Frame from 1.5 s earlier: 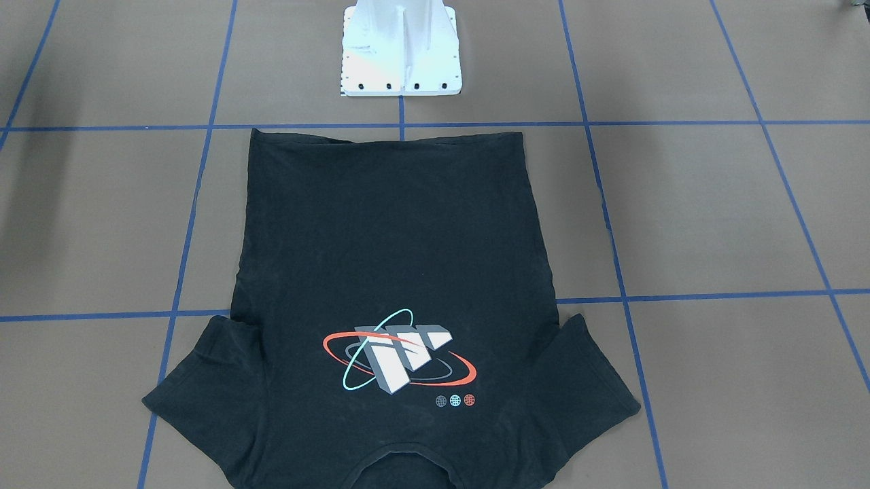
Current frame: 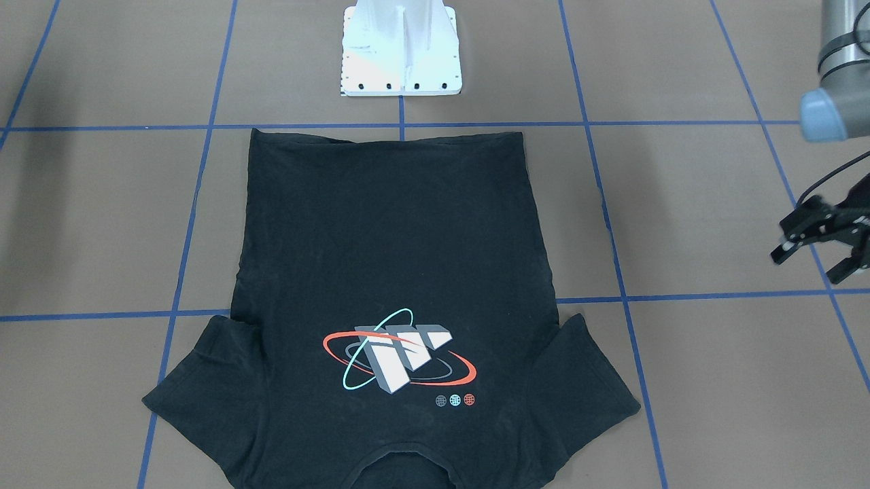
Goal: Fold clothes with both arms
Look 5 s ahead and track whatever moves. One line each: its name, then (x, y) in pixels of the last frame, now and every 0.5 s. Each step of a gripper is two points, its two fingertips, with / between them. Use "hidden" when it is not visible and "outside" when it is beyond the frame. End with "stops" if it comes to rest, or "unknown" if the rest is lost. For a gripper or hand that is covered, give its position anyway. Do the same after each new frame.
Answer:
robot's left gripper: (826, 279)/(774, 260) (728, 343)/(679, 333) (686, 386)/(636, 379) (687, 414)/(636, 410) (653, 410)/(616, 407) (643, 409)/(615, 406) (628, 409)/(627, 409) (598, 401)/(598, 401) (523, 386)/(522, 386) (469, 384)/(469, 385) (466, 385)/(451, 388)

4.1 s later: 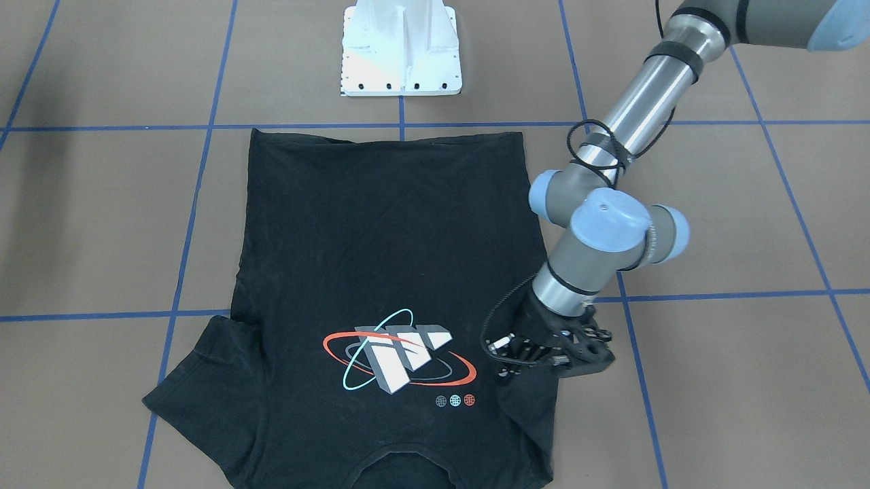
robot's left gripper: (500, 382)/(499, 382) (463, 386)/(463, 386) (469, 379)/(442, 382) (501, 313)/(450, 309) (544, 250)/(494, 239) (571, 218)/(522, 203) stops
robot's right gripper: outside outside outside outside (5, 314)/outside (105, 378)/(48, 383) (150, 393)/(96, 397) (172, 400)/(129, 404) (174, 401)/(137, 404) (168, 402)/(145, 404) (155, 408)/(154, 408)

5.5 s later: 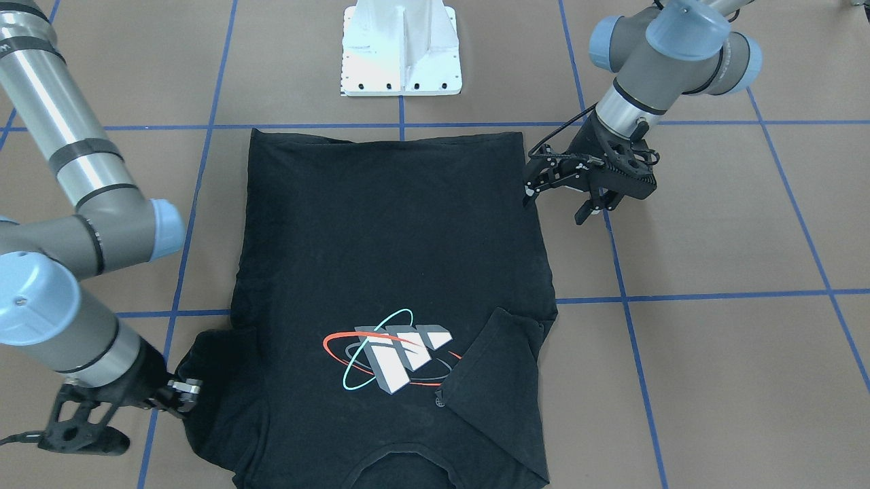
robot's left gripper: (575, 222)/(527, 207) (575, 222)/(527, 208) (576, 222)/(528, 208) (576, 224)/(529, 209) (575, 224)/(527, 209) (562, 216)/(515, 201) (542, 199)/(498, 187) (537, 165)/(495, 155) (531, 144)/(493, 134) (531, 137)/(495, 123) (527, 137)/(492, 123)
robot's right gripper: (187, 412)/(186, 412) (267, 404)/(266, 404) (315, 403)/(314, 403) (338, 402)/(337, 402) (366, 400)/(339, 394) (373, 351)/(318, 341) (300, 269)/(250, 264) (255, 181)/(208, 178) (259, 154)/(213, 150) stops

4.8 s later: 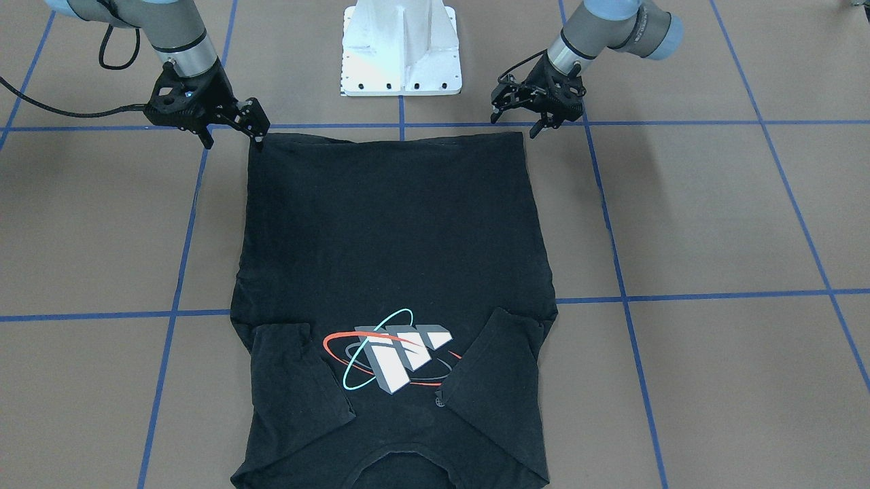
robot's left gripper: (528, 137)/(493, 123) (527, 139)/(491, 125) (526, 140)/(491, 126) (524, 145)/(489, 132) (519, 145)/(491, 135) (515, 143)/(492, 134) (506, 139)/(499, 136) (505, 137)/(502, 136) (509, 133)/(509, 132) (513, 126)/(512, 126) (509, 124)/(508, 124)
robot's right gripper: (259, 151)/(213, 148) (259, 151)/(213, 148) (259, 152)/(213, 149) (259, 152)/(213, 149) (259, 152)/(213, 149) (259, 152)/(213, 149) (259, 152)/(213, 149) (259, 152)/(213, 149) (259, 152)/(213, 149) (265, 149)/(220, 145) (274, 140)/(231, 136)

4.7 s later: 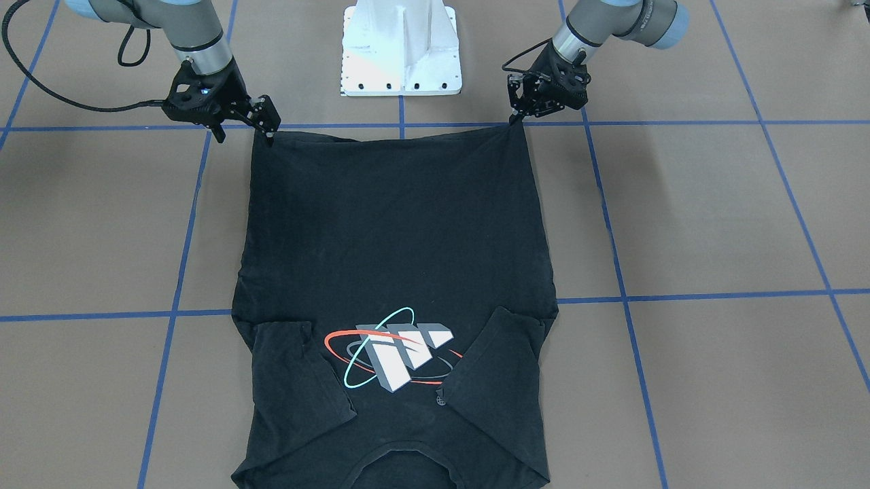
black printed T-shirt: (394, 312) (394, 312) (394, 312) (394, 312) (394, 312) (395, 310) (395, 307) (396, 290) (398, 246) (399, 222) (398, 224)
robot's left gripper: (511, 125)/(510, 125) (509, 124)/(508, 124) (509, 122)/(508, 122) (510, 122)/(509, 121) (510, 121)/(509, 121) (510, 121)/(509, 121) (510, 121)/(509, 120) (521, 104)/(520, 104) (520, 59)/(519, 58) (520, 31)/(519, 30) (524, 69)/(523, 68)
robot's right gripper: (270, 146)/(225, 142) (274, 136)/(233, 132) (276, 132)/(243, 128) (267, 133)/(254, 132) (267, 134)/(253, 132) (264, 135)/(253, 134) (262, 131)/(261, 131) (265, 103)/(264, 103) (275, 40)/(274, 41) (276, 11)/(275, 11) (252, 45)/(251, 45)

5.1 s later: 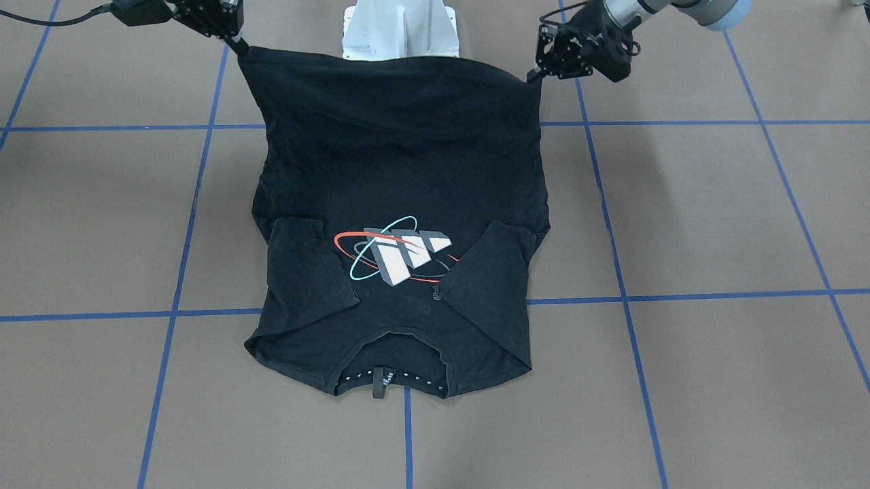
black printed T-shirt: (398, 224) (398, 245) (398, 262) (396, 271) (394, 280) (393, 287) (395, 290) stops
robot's left gripper: (529, 83)/(528, 82) (538, 113)/(537, 113) (531, 161)/(530, 160) (538, 225)/(537, 225) (544, 263)/(543, 263) (546, 301)/(545, 301) (555, 330)/(554, 330) (555, 348)/(553, 347) (566, 337)/(532, 331) (598, 271)/(554, 254) (573, 233)/(534, 215)
robot's right gripper: (245, 54)/(244, 54) (229, 90)/(228, 90) (232, 137)/(231, 137) (230, 191)/(229, 191) (228, 236)/(227, 236) (215, 281)/(214, 281) (218, 315)/(217, 315) (213, 325)/(211, 325) (230, 333)/(201, 325) (233, 302)/(181, 292) (234, 269)/(183, 263)

